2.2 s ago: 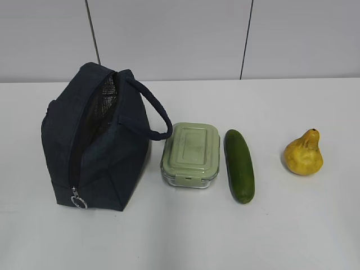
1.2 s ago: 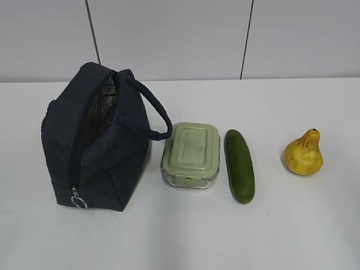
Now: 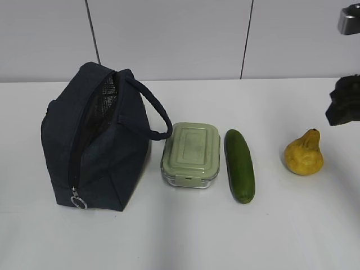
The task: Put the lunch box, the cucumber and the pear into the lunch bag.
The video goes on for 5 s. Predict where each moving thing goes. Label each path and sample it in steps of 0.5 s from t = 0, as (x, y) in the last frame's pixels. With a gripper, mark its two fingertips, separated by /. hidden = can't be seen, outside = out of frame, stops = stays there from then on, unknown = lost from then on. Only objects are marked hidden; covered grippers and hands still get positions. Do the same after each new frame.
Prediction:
yellow pear: (304, 155) (304, 155) (304, 155) (304, 155) (305, 155) (306, 156) (308, 158) (309, 160) (305, 154) (301, 150) (301, 151)
robot's right gripper: (332, 119)/outside (289, 126)/(317, 118) (302, 125)/(331, 117) (303, 129)/(331, 124) (296, 143)/(321, 138) (297, 144)/(315, 141) (300, 145)/(315, 142) (299, 144)/(313, 142) (295, 142)/(309, 141) (292, 135)/(305, 134) (292, 135)/(305, 134)

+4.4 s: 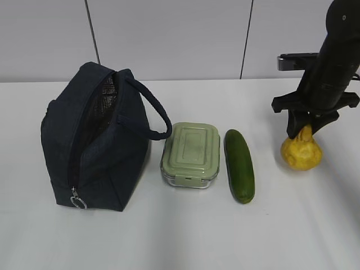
yellow pear: (301, 150) (301, 150) (301, 151) (300, 151) (299, 151) (299, 151) (299, 151) (299, 151) (297, 147) (290, 130) (267, 111)
robot's left gripper: outside outside (4, 119)/(23, 113) (47, 132)/(62, 127) (68, 133)/(72, 132) (63, 134)/(75, 133) (53, 131)/(65, 128) (56, 130)/(62, 129) (57, 129)/(57, 129) (51, 130)/(51, 130) (50, 133)/(51, 133)
robot's right gripper: (292, 134)/(305, 133) (292, 135)/(305, 134) (292, 136)/(305, 134) (290, 135)/(303, 134) (289, 135)/(303, 134) (289, 135)/(303, 134) (290, 135)/(303, 134) (289, 135)/(302, 134) (288, 132)/(301, 131) (282, 113)/(295, 113) (263, 96)/(275, 97)

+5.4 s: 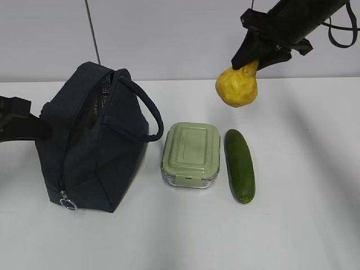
yellow pear: (238, 85) (207, 82) (165, 71) (130, 61) (115, 68) (116, 90) (116, 116) (110, 134) stops
dark blue lunch bag: (91, 140) (94, 138) (96, 140) (97, 141) (98, 141) (100, 141) (100, 140) (98, 140) stops
robot's left gripper: (50, 132)/(51, 132) (55, 127)/(55, 127) (60, 130)/(60, 130) (61, 128)/(61, 128) (61, 127)/(61, 127) (61, 126)/(62, 126) (62, 126)/(62, 126) (61, 127)/(61, 127) (61, 128)/(61, 128) stops
robot's right gripper: (237, 67)/(247, 70) (205, 62)/(215, 66) (165, 49)/(175, 54) (132, 35)/(144, 41) (113, 49)/(125, 54) (119, 70)/(129, 73) (117, 68)/(134, 72) (150, 40)/(169, 39) (219, 78)/(241, 72) (219, 120)/(240, 115) (232, 151)/(253, 145)

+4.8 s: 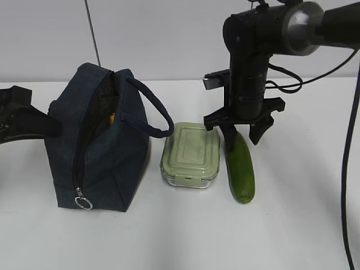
green cucumber: (240, 166) (244, 165) (248, 165) (254, 153) (255, 122) (201, 79) (121, 63) (83, 89) (94, 92) (97, 93) (98, 103)
robot's left gripper: (60, 130)/(60, 130) (59, 130)/(60, 130) (59, 130)/(59, 130) (59, 130)/(59, 130) (59, 130)/(59, 130) (59, 130)/(59, 130) (60, 131)/(60, 131) (63, 134)/(63, 134) (57, 121)/(58, 121) stops
robot's right gripper: (230, 147)/(251, 141) (232, 152)/(252, 146) (233, 162)/(253, 156) (241, 160)/(257, 155) (246, 116)/(264, 111) (182, 79)/(201, 79) (108, 36)/(127, 46) (72, 76)/(92, 83) (87, 85)/(105, 88) (84, 87)/(107, 89) (85, 84)/(113, 86)

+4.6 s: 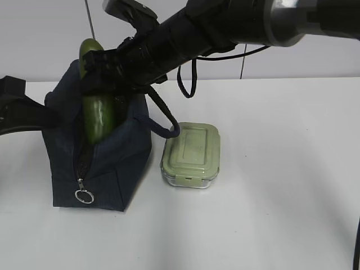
green cucumber: (97, 93) (99, 105) (100, 116) hidden hidden hidden hidden hidden hidden hidden hidden
robot's right gripper: (84, 87)/(107, 89) (86, 78)/(114, 80) (145, 40)/(172, 33) (223, 71)/(247, 61) (230, 110)/(252, 105) (219, 144)/(240, 142) (202, 148)/(216, 147) (232, 111)/(245, 115) (236, 129)/(245, 133) (233, 122)/(243, 128) (226, 139)/(240, 148)

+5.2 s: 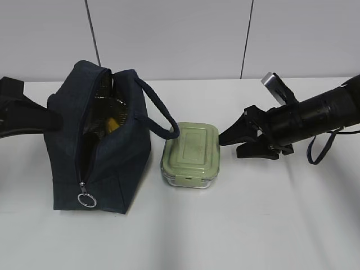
green-lidded lunch box: (191, 155) (191, 155) (191, 155) (191, 155) (191, 155) (189, 155) (187, 156) (185, 156) (184, 157) (189, 155) (198, 151)
robot's right gripper: (220, 142)/(235, 153) (207, 142)/(225, 151) (204, 151)/(221, 164) (200, 142)/(217, 154) (197, 148)/(213, 162) (197, 147)/(211, 160) (197, 149)/(208, 160) (197, 150)/(207, 159) (197, 150)/(206, 159) (195, 151)/(203, 160) (211, 144)/(219, 154)

